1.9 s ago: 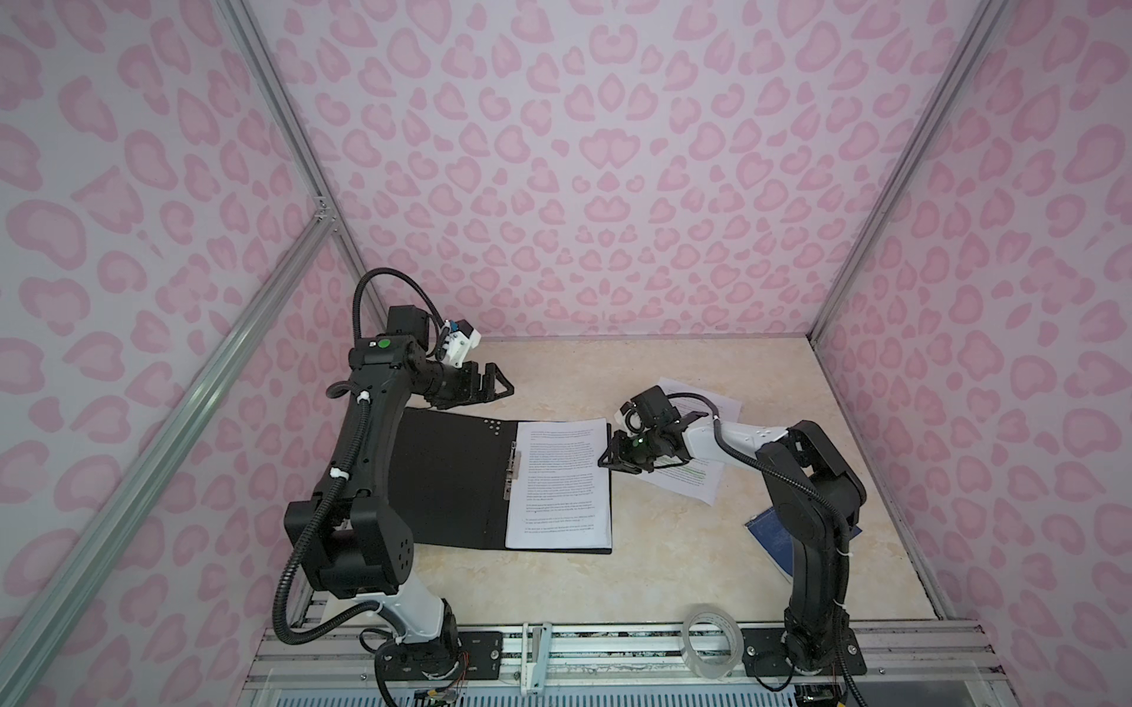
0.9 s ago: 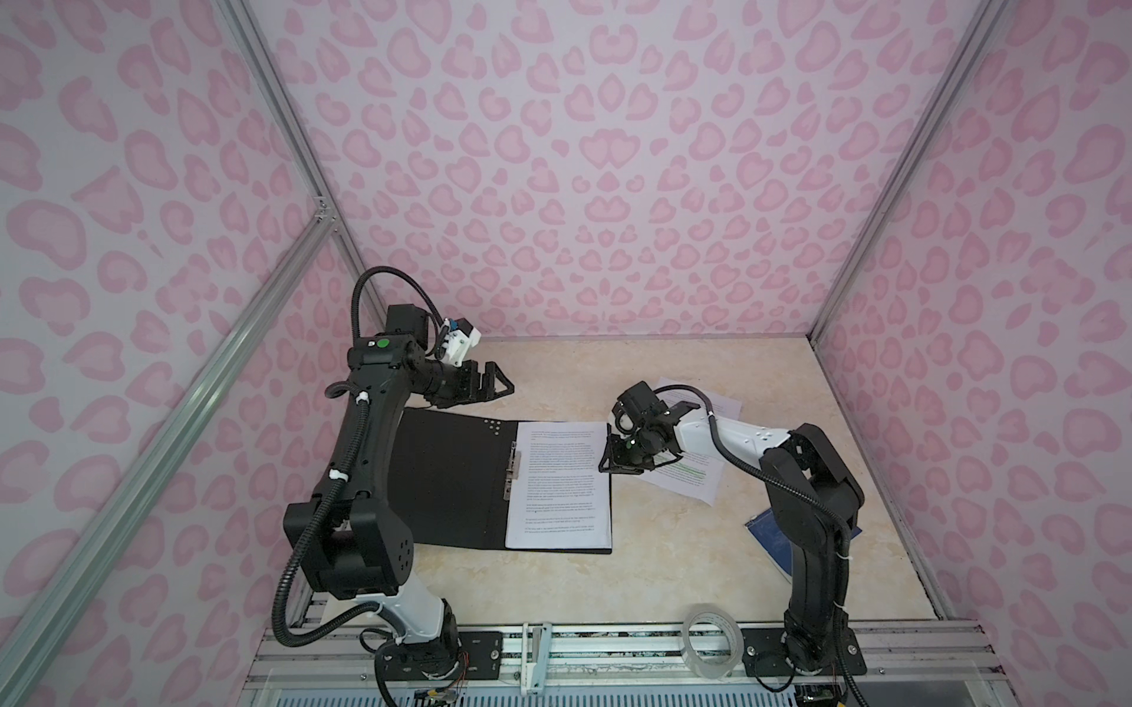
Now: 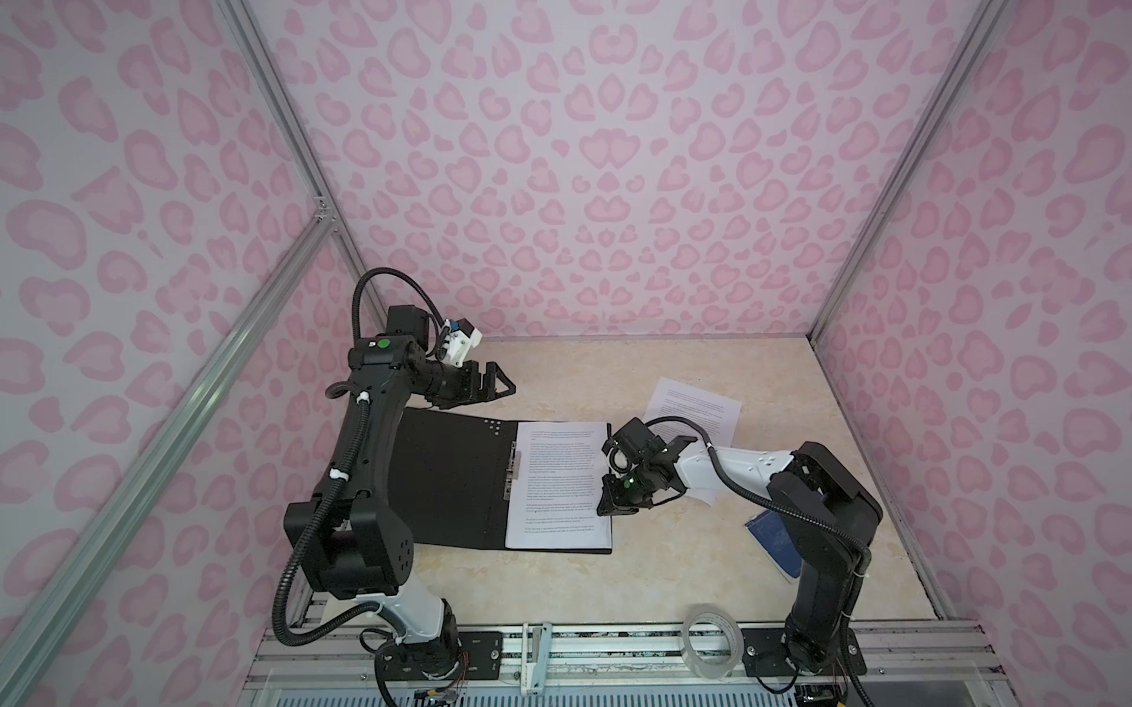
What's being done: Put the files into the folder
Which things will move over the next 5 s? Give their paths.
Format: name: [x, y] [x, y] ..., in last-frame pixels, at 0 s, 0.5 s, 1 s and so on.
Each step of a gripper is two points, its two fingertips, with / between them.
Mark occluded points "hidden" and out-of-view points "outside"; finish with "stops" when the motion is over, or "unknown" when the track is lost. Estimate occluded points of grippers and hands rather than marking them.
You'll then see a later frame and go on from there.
robot's left gripper: [479, 396]/[514, 389] [480, 396]/[515, 389] [489, 391]/[524, 386] [545, 375]/[579, 379] [616, 405]/[649, 414] [629, 431]/[663, 441] [630, 433]/[664, 443] [631, 437]/[665, 446] [642, 446]/[675, 453] stops
robot's right gripper: [598, 513]/[601, 513] [597, 519]/[600, 519] [593, 509]/[600, 509] [633, 458]/[643, 459] [713, 458]/[726, 464] [731, 459]/[747, 468] [732, 459]/[746, 469] [730, 451]/[742, 462] [722, 439]/[732, 450] [723, 444]/[732, 454] [716, 446]/[723, 455]

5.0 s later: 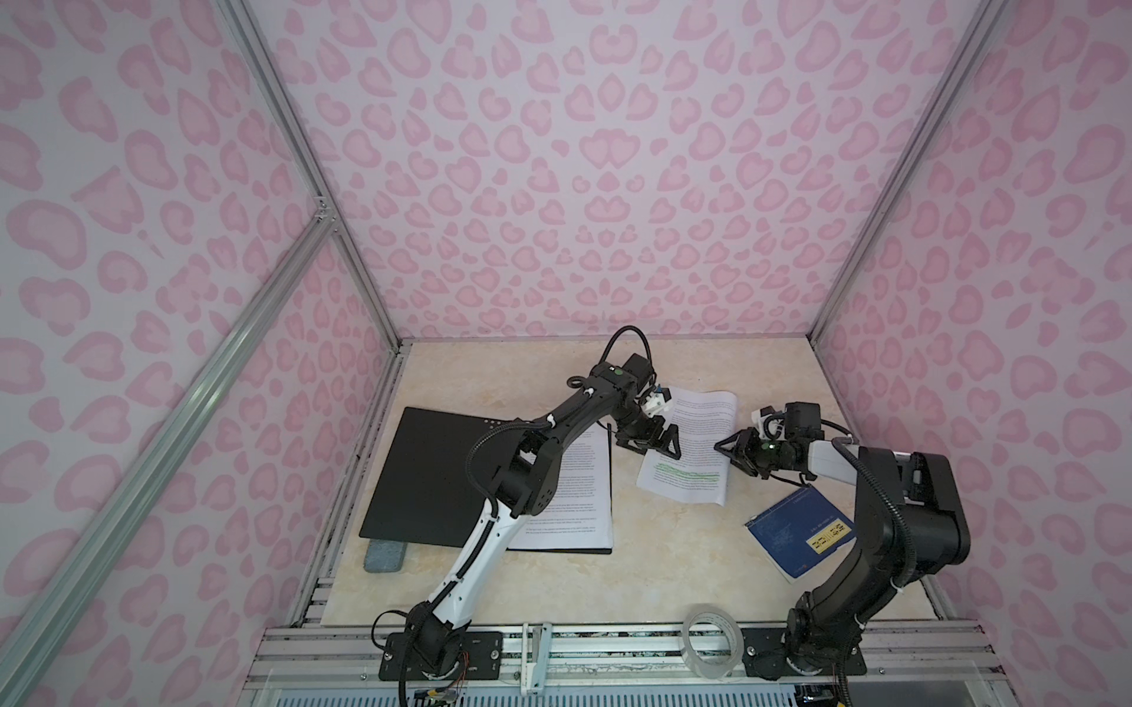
printed sheet with green highlight: [690, 447] [688, 444] [687, 432] [670, 416] [636, 421] [605, 444] [580, 465] [570, 473] [562, 480] stops
robot's left gripper: [648, 452]/[680, 457] [648, 449]/[680, 454] [630, 394]/[663, 403] [542, 340]/[577, 339] [499, 352]/[533, 344] [498, 375]/[529, 365] [499, 386]/[530, 376] stops
robot's right gripper: [716, 447]/[723, 456] [717, 445]/[720, 449] [715, 437]/[716, 438] [707, 410]/[708, 411] [663, 414]/[664, 415] [616, 445]/[618, 447] [599, 451]/[601, 453] [593, 460]/[597, 463] [593, 470]/[600, 475] [596, 468]/[605, 471] [599, 479]/[605, 481]

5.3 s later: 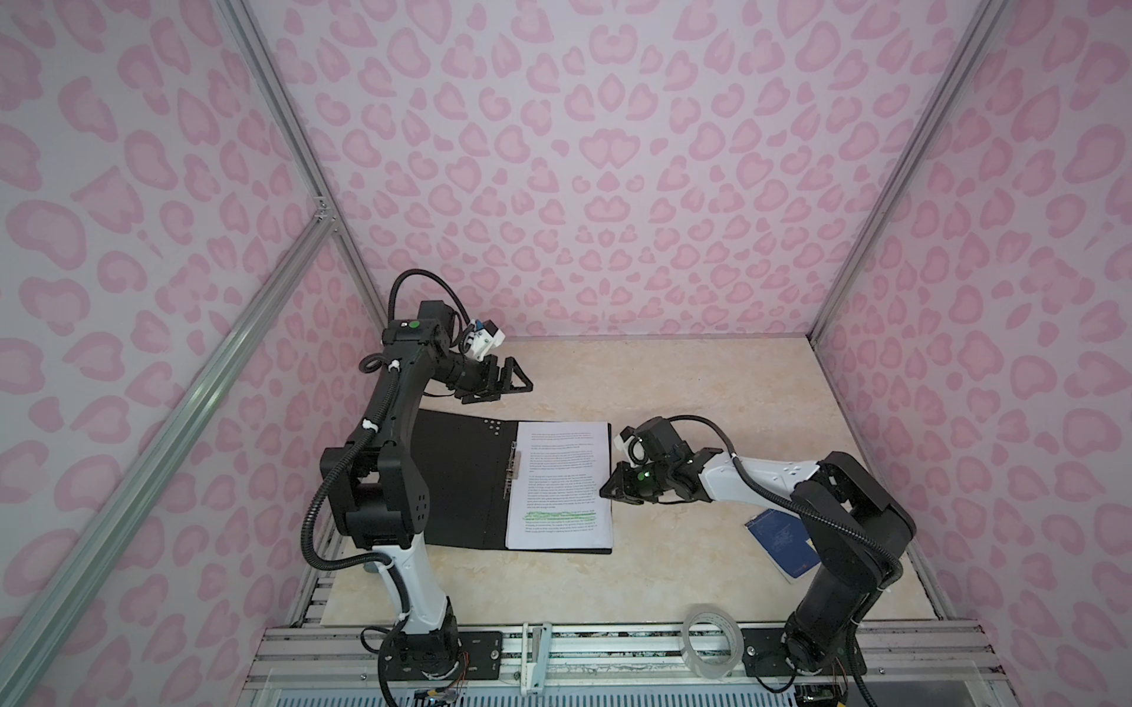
robot's left gripper: [501, 396]/[532, 387] [505, 409]/[536, 400] [506, 417]/[537, 408] [504, 443]/[535, 434] [500, 465]/[533, 455] [503, 472]/[535, 462] stops
robot's right gripper: [600, 492]/[604, 494] [598, 502]/[601, 502] [596, 510]/[599, 511] [593, 505]/[598, 506] [608, 513]/[614, 514] [609, 523]/[614, 525] [604, 526]/[608, 528] [598, 525]/[603, 526] [594, 526]/[599, 527] [594, 512]/[601, 513] [616, 534]/[624, 537]

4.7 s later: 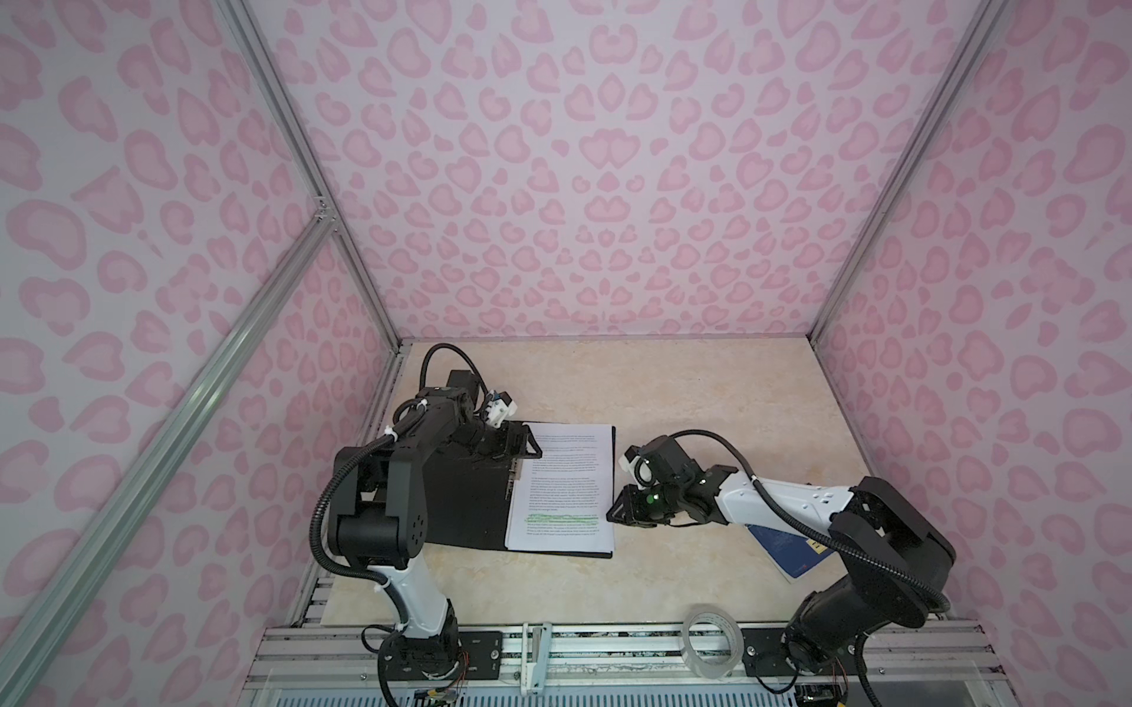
robot's left gripper: [508, 464]/[540, 455] [506, 475]/[539, 465] [507, 476]/[539, 465] [504, 469]/[537, 459] [437, 443]/[474, 433] [416, 437]/[454, 424] [417, 436]/[454, 424] [436, 437]/[470, 426] [482, 466]/[515, 456] [493, 479]/[525, 465] [506, 482]/[536, 466]
robot's right gripper: [607, 517]/[615, 518] [612, 535]/[619, 538] [605, 536]/[609, 539] [602, 534]/[605, 535] [601, 533]/[604, 534] [599, 537]/[602, 539] [600, 531]/[607, 533] [608, 506]/[612, 507] [611, 487]/[616, 488] [620, 479]/[624, 481] [628, 479]/[632, 481]

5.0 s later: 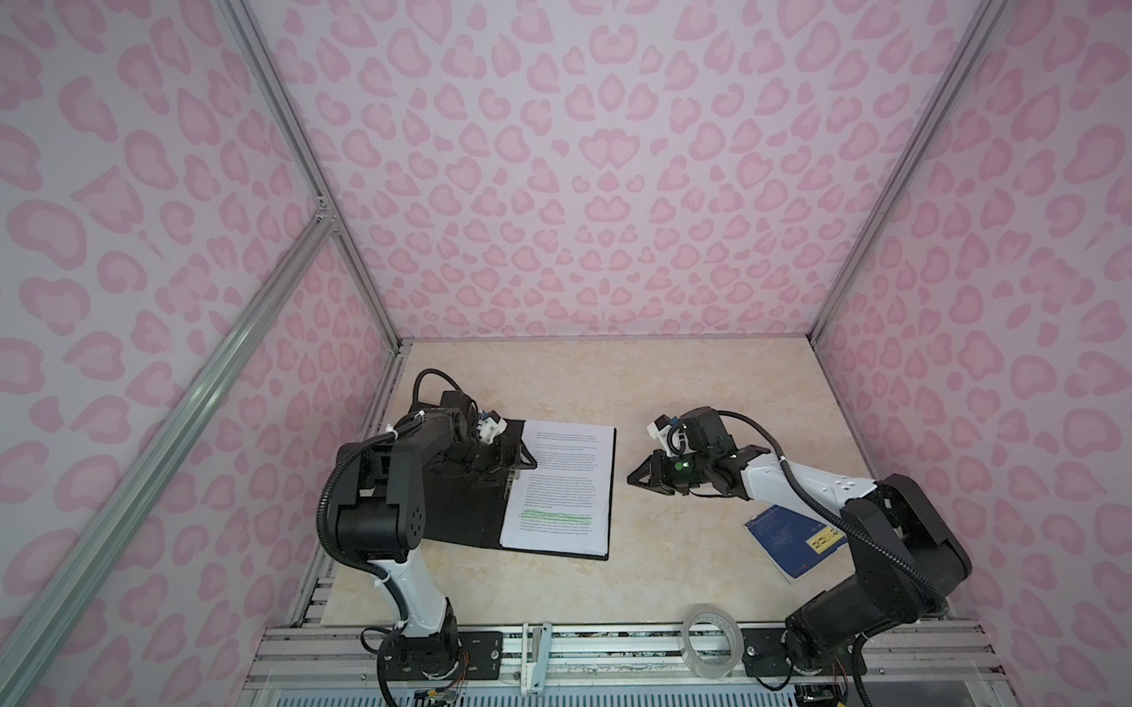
printed sheet with green highlight: [561, 488] [589, 493] [603, 497] [603, 497] [603, 497] [610, 491] [617, 484] stops
black folder: [495, 483] [524, 484] [538, 484] [538, 484] [538, 484] [544, 486] [550, 487] stops
robot's left gripper: [506, 482]/[536, 466] [535, 482]/[561, 463] [550, 479]/[576, 459] [550, 477]/[576, 457] [540, 470]/[566, 450] [543, 477]/[568, 455] [552, 481]/[576, 458] [545, 436]/[573, 424] [548, 437]/[576, 428] [559, 441]/[586, 432] [565, 444]/[590, 433]
robot's right gripper: [628, 479]/[632, 481] [642, 473]/[645, 475] [670, 459]/[676, 464] [669, 453]/[676, 459] [661, 442]/[667, 449] [654, 430]/[659, 437] [665, 420]/[670, 426] [681, 413]/[688, 416] [694, 438]/[708, 437] [707, 441]/[719, 442] [719, 437]/[730, 439]

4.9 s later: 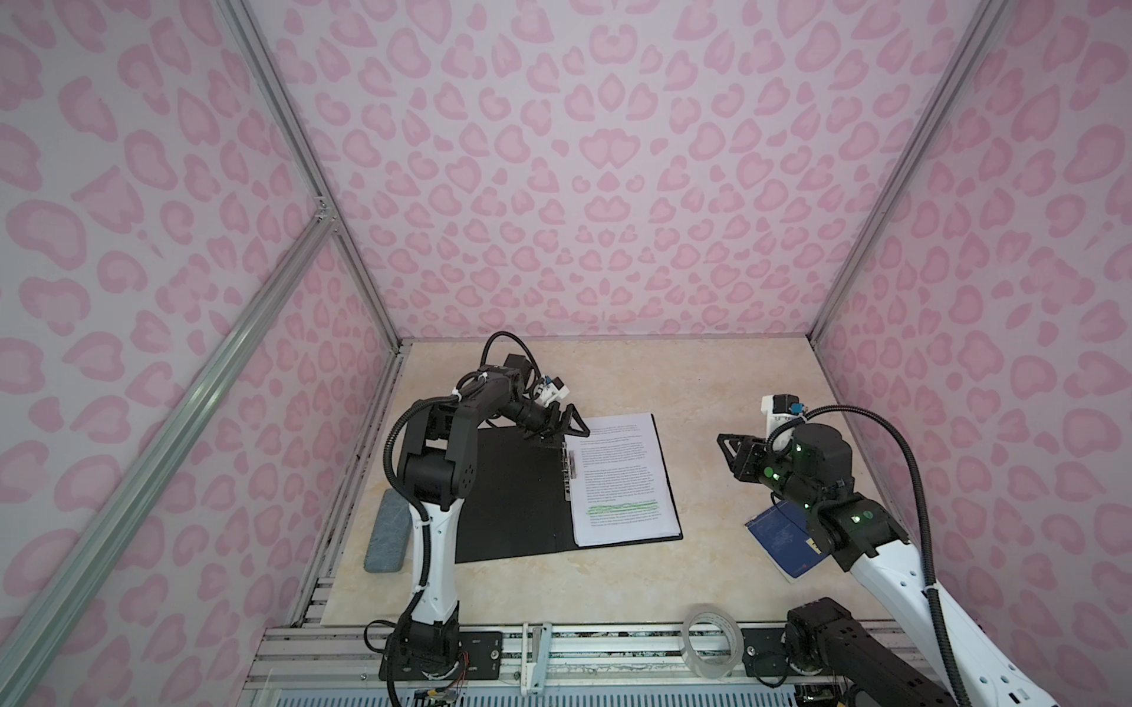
robot's left gripper: [564, 445]/[589, 434] [570, 446]/[593, 434] [566, 453]/[591, 449] [491, 453]/[528, 455] [476, 468]/[515, 476] [476, 467]/[514, 477] [480, 470]/[517, 480] stops
robot's right gripper: [719, 437]/[730, 439] [715, 440]/[727, 442] [701, 429]/[713, 430] [624, 444]/[636, 441] [569, 464]/[580, 459] [557, 467]/[566, 463] stops

